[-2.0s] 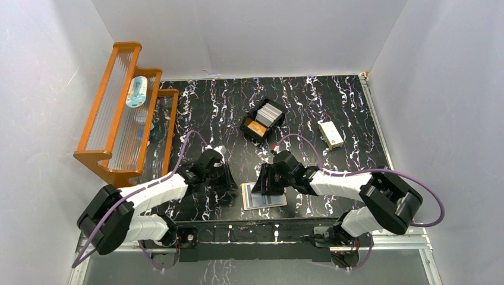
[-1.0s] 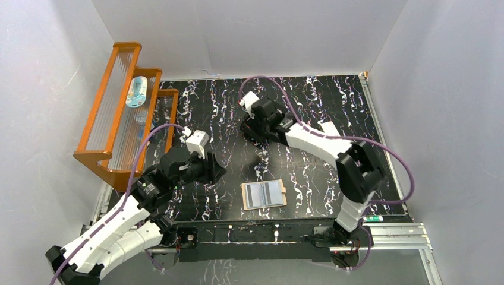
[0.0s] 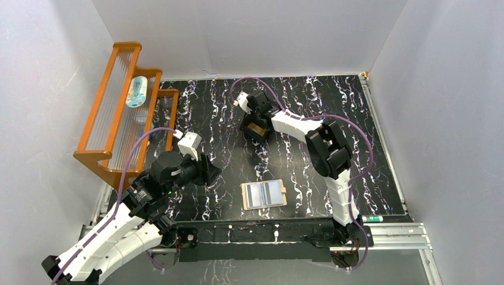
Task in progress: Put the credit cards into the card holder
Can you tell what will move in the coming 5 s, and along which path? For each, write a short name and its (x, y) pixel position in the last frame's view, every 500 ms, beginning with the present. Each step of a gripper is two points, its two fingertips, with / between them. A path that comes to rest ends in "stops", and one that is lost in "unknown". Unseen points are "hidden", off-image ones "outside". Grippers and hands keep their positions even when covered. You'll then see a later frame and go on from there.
grey credit card with black stripe: hidden hidden hidden hidden (253, 127) (246, 144) (244, 153) (246, 158) (254, 176) (260, 187) (258, 191)
robot's left gripper: (213, 166)/(221, 169) (213, 166)/(221, 169) (213, 166)/(221, 169) (213, 167)/(221, 169) (219, 168)/(227, 169) (233, 157)/(241, 156) (238, 153)/(242, 152) (243, 157)/(243, 157) (253, 178)/(253, 178) (259, 187)/(259, 187) (255, 191)/(255, 191)
robot's right gripper: (263, 120)/(269, 111) (266, 117)/(270, 111) (267, 115)/(270, 111) (267, 109)/(267, 109) (256, 120)/(256, 120) (250, 143)/(250, 143) (249, 148)/(249, 148) (255, 155)/(260, 155) (272, 177)/(281, 179) (281, 191)/(287, 192) (279, 191)/(283, 192)

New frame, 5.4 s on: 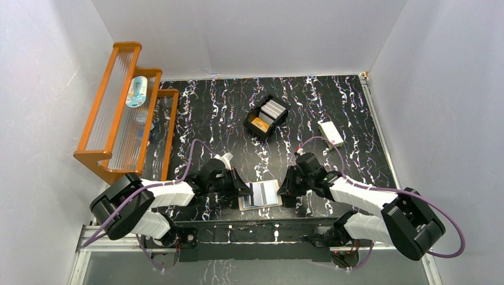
robot's left gripper: (253, 193)/(253, 193) (252, 193)/(252, 193) (253, 193)/(253, 193) (251, 194)/(251, 194) (253, 192)/(253, 192) (255, 193)/(255, 193) (255, 193)/(255, 193) (257, 192)/(257, 192) (252, 190)/(257, 189) (256, 189)/(261, 188) (260, 191)/(264, 190)

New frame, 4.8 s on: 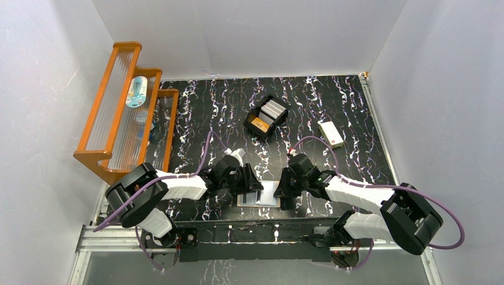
tan card holder with clear sleeves: (259, 194) (259, 194) (259, 195) (258, 195) (256, 196) (256, 196) (256, 196) (254, 199) (250, 202) (247, 196) (243, 191)
grey credit card with black stripe: (265, 193) (267, 193) (268, 194) (267, 194) (264, 197) (264, 197) (264, 197) (262, 198) (257, 198) (254, 193) (251, 190)
robot's left gripper: (258, 190)/(263, 189) (260, 191)/(264, 190) (246, 188)/(254, 186) (236, 195)/(245, 192) (236, 191)/(240, 189) (233, 190)/(237, 188) (234, 189)/(239, 187) (234, 191)/(238, 189) (229, 194)/(236, 191) (224, 197)/(233, 193) (224, 197)/(234, 192)
robot's right gripper: (275, 194)/(276, 194) (272, 194)/(275, 194) (274, 187)/(282, 187) (276, 188)/(281, 187) (268, 188)/(268, 188) (263, 187)/(269, 182) (273, 196)/(277, 187) (275, 201)/(277, 192) (264, 187)/(264, 187) stops

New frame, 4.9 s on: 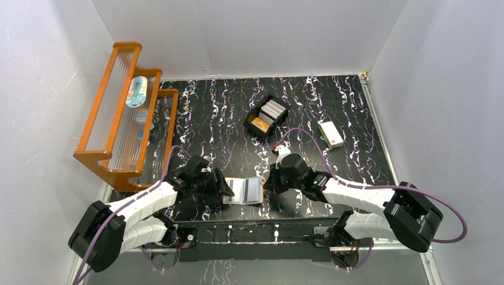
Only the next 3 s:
robot's left gripper: (224, 200)/(233, 195) (219, 192)/(230, 187) (229, 188)/(239, 183) (240, 180)/(246, 175) (247, 187)/(248, 186) (247, 188)/(248, 187) (241, 186)/(245, 184)

